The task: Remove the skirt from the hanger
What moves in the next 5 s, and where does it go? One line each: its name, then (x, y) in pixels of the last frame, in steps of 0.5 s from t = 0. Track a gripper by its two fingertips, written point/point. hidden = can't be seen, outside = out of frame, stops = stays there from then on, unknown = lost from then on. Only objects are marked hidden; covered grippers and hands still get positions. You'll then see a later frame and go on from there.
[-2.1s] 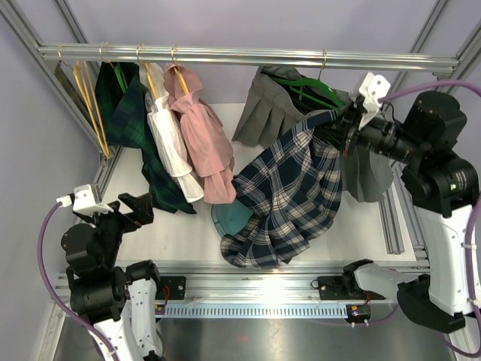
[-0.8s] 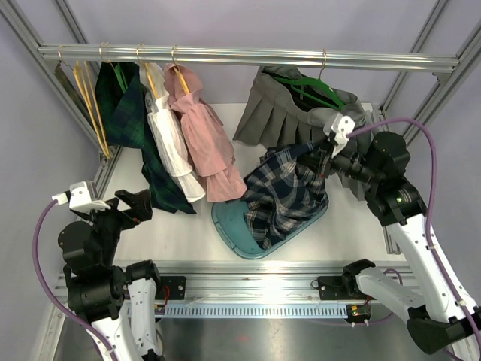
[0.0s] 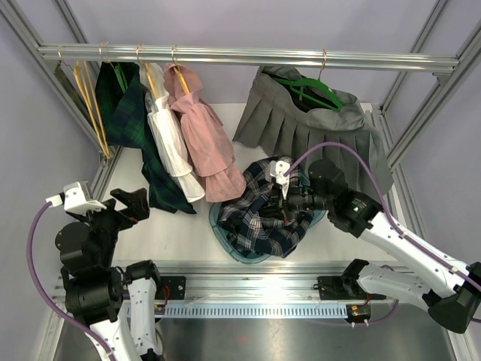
dark green tartan skirt: (141, 135) (141, 135) (141, 135) (141, 135) (138, 135) (136, 135) (140, 140) (144, 146) (144, 151) stops
robot's left gripper: (115, 198)/(143, 188) (120, 193)/(148, 185) (114, 169)/(139, 154) (130, 151)/(160, 139) (111, 138)/(138, 125) (127, 133)/(145, 124) (141, 127)/(142, 126) (137, 125)/(139, 125) (133, 128)/(135, 127) stops
robot's right gripper: (254, 210)/(254, 210) (278, 213)/(278, 213) (277, 211)/(287, 192) (288, 208)/(297, 186) (292, 208)/(301, 184) (293, 209)/(301, 185) (293, 212)/(301, 187) stops

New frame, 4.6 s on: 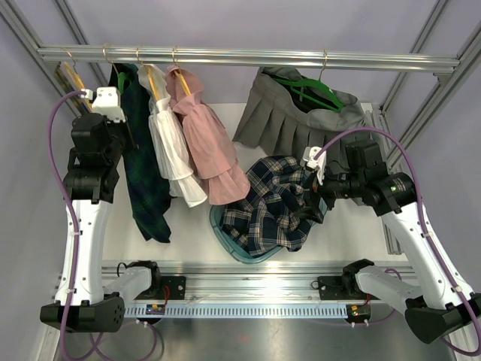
dark green tartan skirt: (141, 152) (144, 149) (147, 145) (145, 145) (142, 148) (138, 150) (136, 150) (139, 156) (144, 175) (152, 189) (183, 206)
green plastic hanger: (122, 92) (123, 92) (124, 90) (122, 90) (118, 90) (114, 90) (104, 85) (113, 98) (122, 128) (147, 158) (184, 179)
white ruffled skirt on yellow hanger: (173, 139) (172, 139) (172, 137) (171, 137) (170, 138) (169, 139) (172, 138) (173, 139) (176, 140) (189, 140) (187, 128)
pink ruffled skirt on yellow hanger: (207, 138) (207, 138) (206, 137) (205, 137) (205, 137) (205, 138) (206, 137) (207, 137) (209, 138) (218, 136) (226, 128)
robot's left gripper: (127, 128)/(129, 127) (133, 126)/(134, 125) (138, 121)/(139, 121) (138, 121)/(139, 121) (135, 123)/(137, 122) (124, 127)/(127, 126) (115, 115)/(117, 115) (125, 137)/(127, 136) (133, 175)/(135, 175) (133, 203)/(135, 204) (143, 216)/(146, 218)
robot's right gripper: (295, 213)/(302, 187) (296, 215)/(303, 189) (296, 217)/(304, 191) (297, 218)/(304, 193) (297, 218)/(304, 193) (296, 218)/(304, 193) (296, 220)/(304, 195) (297, 221)/(304, 195) (299, 228)/(300, 200) (299, 225)/(292, 193) (293, 204)/(284, 169)

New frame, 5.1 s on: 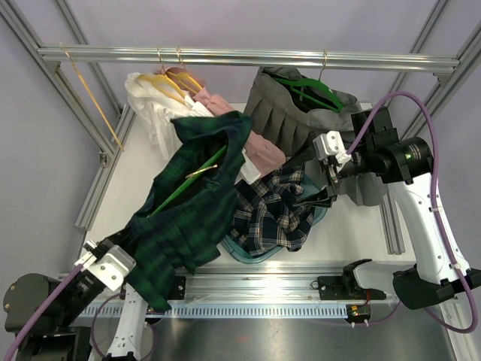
dark green tartan skirt: (189, 208) (197, 216) (200, 220) (200, 221) (203, 219) (201, 222) (198, 221) (200, 221) (199, 219) (197, 214) (198, 214)
green plastic hanger: (189, 182) (204, 181) (207, 184) (209, 184) (210, 182) (206, 191) (204, 200) (210, 201) (209, 197) (210, 185) (218, 173)
pink ruffled skirt on yellow hanger: (227, 126) (221, 123) (219, 123) (218, 123) stops
robot's left gripper: (147, 217)/(149, 219) (165, 206)/(167, 208) (170, 209)/(171, 211) (171, 209)/(173, 211) (162, 197)/(173, 207) (130, 189)/(155, 186) (156, 213)/(171, 194) (165, 218)/(173, 209) (163, 212)/(163, 212) (138, 202)/(138, 202) (134, 202)/(135, 202)
robot's right gripper: (292, 203)/(283, 167) (278, 198)/(266, 163) (232, 175)/(223, 149) (219, 181)/(215, 171) (217, 178)/(217, 178) (213, 172)/(213, 172) (210, 196)/(210, 196) (212, 201)/(212, 201) (217, 200)/(217, 200) (237, 177)/(237, 177) (252, 173)/(252, 173)

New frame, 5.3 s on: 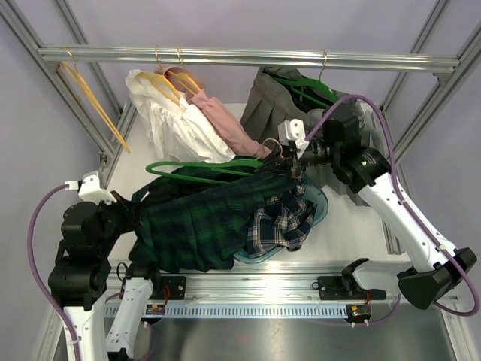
green plastic hanger: (219, 168) (214, 165) (214, 186) (221, 198) (220, 194) (218, 194) (211, 192) (198, 194) (193, 198) (187, 200) (163, 194)
robot's left gripper: (138, 203)/(139, 203) (124, 197)/(149, 197) (144, 190)/(174, 208) (176, 197)/(191, 219) (186, 205)/(192, 217) (189, 209)/(189, 210) (184, 208)/(184, 208) (174, 213)/(175, 213) (175, 216)/(175, 217) (172, 221)/(172, 222) (138, 244)/(138, 244)
robot's right gripper: (256, 167)/(256, 167) (237, 153)/(237, 153) (237, 178)/(237, 178) (242, 185)/(242, 185) (236, 180)/(236, 180) (237, 181)/(237, 181) (235, 189)/(230, 175) (245, 185)/(252, 164) (221, 187)/(241, 177) (224, 177)/(224, 177) (249, 163)/(249, 163)

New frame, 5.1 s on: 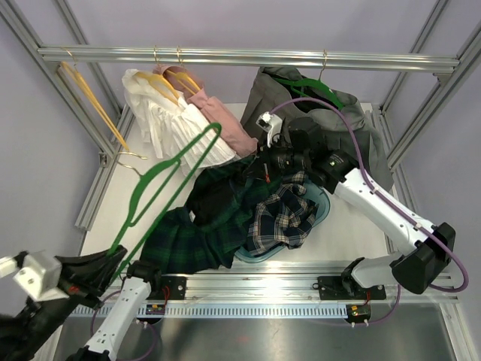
green plastic hanger: (159, 193) (127, 181) (118, 172) (116, 144) (115, 138) (110, 154) (188, 168) (208, 172) (217, 178) (210, 176) (131, 163)
robot's left gripper: (125, 246)/(125, 246) (106, 227)/(106, 227) (121, 197)/(121, 196) (120, 172)/(120, 171) (121, 165)/(121, 164) (109, 199)/(110, 199) (162, 210)/(162, 210) (177, 207)/(177, 208) (179, 208)/(179, 209) (174, 212)/(174, 212) (125, 218)/(125, 218)
robot's right gripper: (245, 173)/(245, 173) (212, 207)/(212, 207) (220, 227)/(214, 204) (258, 220)/(248, 190) (254, 212)/(246, 182) (255, 195)/(242, 159) (231, 153)/(223, 113) (193, 150)/(187, 123) (186, 139)/(186, 139) (208, 139)/(198, 110) (245, 129)/(251, 97)

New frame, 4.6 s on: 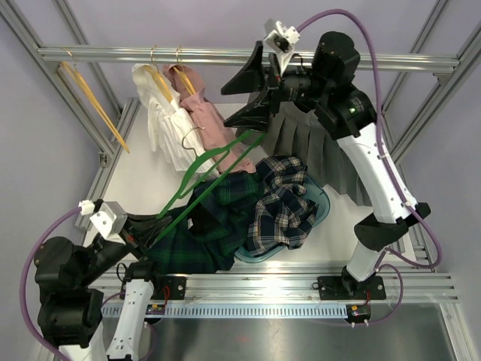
green plastic hanger: (207, 175) (103, 158) (105, 149) (106, 135) (104, 121) (102, 108) (105, 99) (112, 92) (114, 87) (116, 94) (112, 86)
robot's left gripper: (170, 214)/(170, 214) (103, 222)/(104, 222) (106, 188)/(106, 188) (118, 158)/(118, 158) (130, 135)/(130, 135) (125, 122)/(125, 122) (125, 122)/(125, 122) (129, 127)/(130, 127) (123, 131)/(138, 126) (114, 133)/(144, 123) (123, 163)/(155, 165)
robot's right gripper: (223, 123)/(220, 92) (250, 130)/(259, 99) (257, 141)/(268, 115) (260, 148)/(272, 125) (261, 150)/(274, 127) (264, 155)/(276, 132) (265, 156)/(277, 133) (264, 158)/(276, 135) (264, 159)/(276, 137) (267, 172)/(272, 144) (270, 213)/(256, 183)

